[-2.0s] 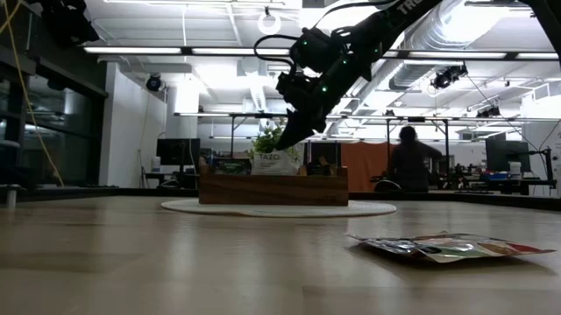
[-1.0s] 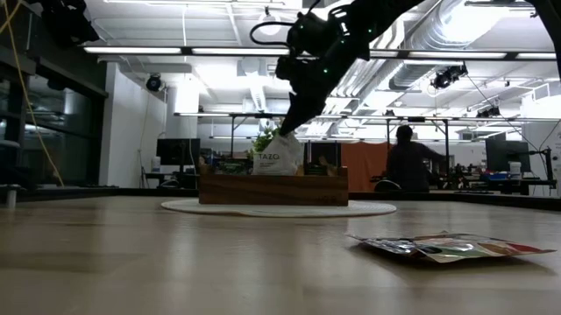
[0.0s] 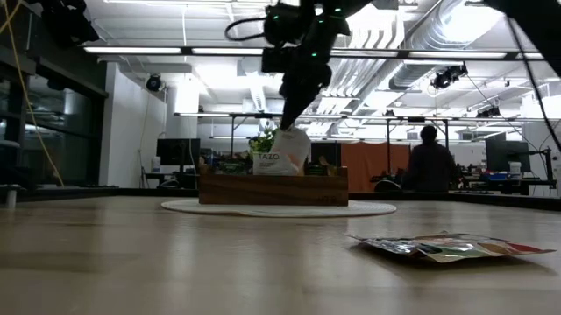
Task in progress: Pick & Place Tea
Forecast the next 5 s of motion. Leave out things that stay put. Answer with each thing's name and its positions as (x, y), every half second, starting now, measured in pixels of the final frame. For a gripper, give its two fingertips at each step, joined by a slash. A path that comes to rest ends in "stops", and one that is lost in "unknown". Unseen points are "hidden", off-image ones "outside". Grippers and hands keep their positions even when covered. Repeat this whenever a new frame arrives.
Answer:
white tea packet: (288, 151) (277, 152) (278, 167) (275, 169) stops
robot's right gripper: (283, 128)/(283, 128) (269, 129)/(269, 129) (280, 155)/(280, 155) (266, 149)/(266, 149) (262, 148)/(261, 147) (280, 153)/(276, 151) (275, 145)/(271, 143) (306, 94)/(303, 100) (383, 73)/(378, 83) (486, 86)/(475, 100) outside

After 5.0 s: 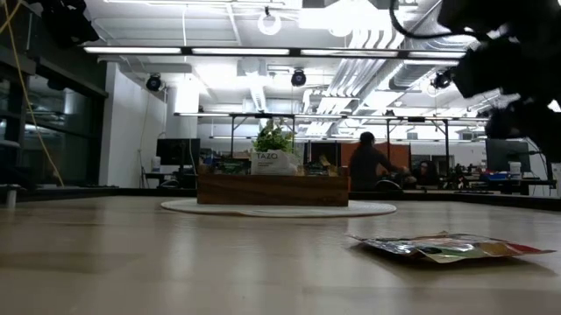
white and orange tea packet: hidden hidden hidden hidden hidden hidden (559, 222) (528, 197) (450, 137) (343, 104) (273, 124)
robot's right gripper: outside outside outside outside outside/(559, 233) outside outside (538, 225)/(538, 225) (421, 129)/(421, 129) (327, 95)/(327, 95) (260, 111)/(260, 111)

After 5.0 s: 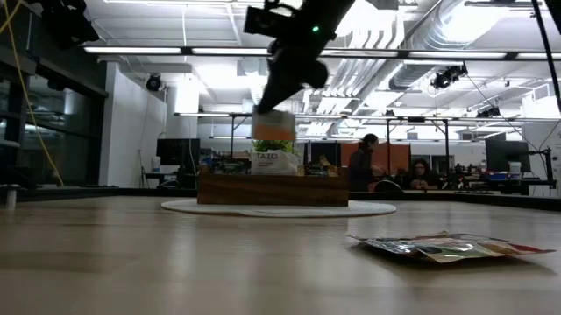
white and orange tea packet: (273, 124) (271, 145) (270, 161) (272, 169) stops
robot's right gripper: (260, 111)/(260, 111) (249, 133)/(249, 133) (261, 145)/(261, 145) (259, 162)/(259, 162) (259, 163)/(259, 163) (257, 158)/(258, 155) (260, 160)/(261, 155) (291, 123)/(288, 128) (350, 90)/(330, 106) (457, 128)/(396, 151) (454, 187)/(379, 198)

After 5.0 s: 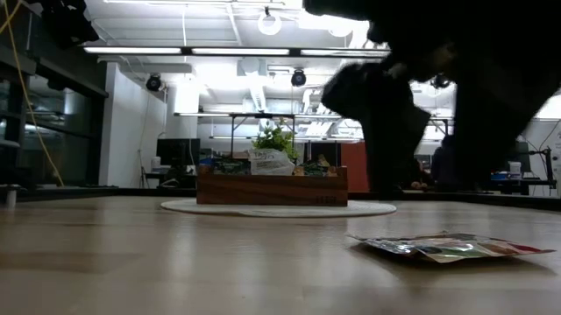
robot's right gripper: (454, 187)/(379, 198) (433, 235)/(369, 228) (424, 221)/(366, 223) (398, 194)/(356, 195) (420, 189)/(369, 196) (443, 192)/(389, 203) (445, 199)/(382, 207) (457, 240)/(365, 221) (447, 272)/(360, 244) (408, 302)/(352, 274) (382, 290)/(376, 287)

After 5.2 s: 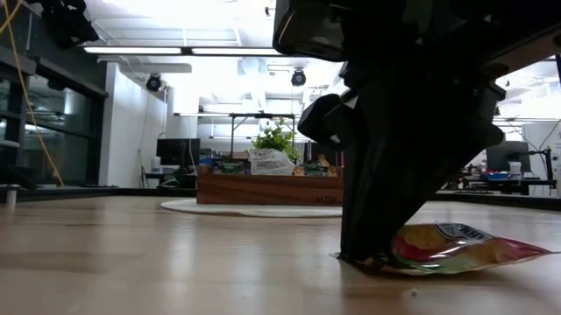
multicolored foil tea packet: (443, 250) (366, 169) (314, 118) (299, 111) (316, 130) (319, 143) (318, 156) (316, 168) (315, 175) (312, 179) (311, 180)
robot's right gripper: (382, 289)/(381, 289) (309, 157)/(309, 157) (279, 88)/(279, 88) (287, 95)/(287, 95) (316, 117)/(316, 117) (316, 129)/(316, 129) (317, 137)/(317, 137) (313, 154)/(313, 154) (308, 161)/(308, 162) (303, 165)/(305, 165) (293, 162)/(309, 162)

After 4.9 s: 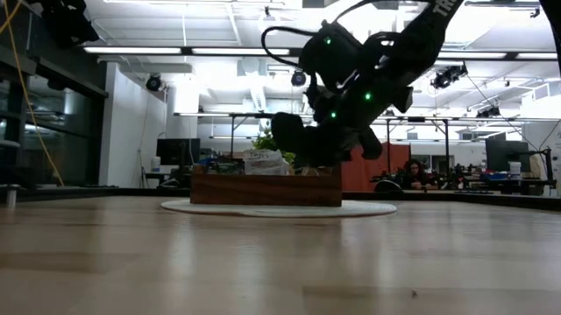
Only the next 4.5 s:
robot's right gripper: (294, 165)/(308, 166) (299, 135)/(314, 135) (331, 79)/(338, 86) (400, 64)/(400, 65) (427, 42)/(427, 42) (436, 54)/(436, 54) (446, 73)/(446, 73) (447, 80)/(447, 80) stops

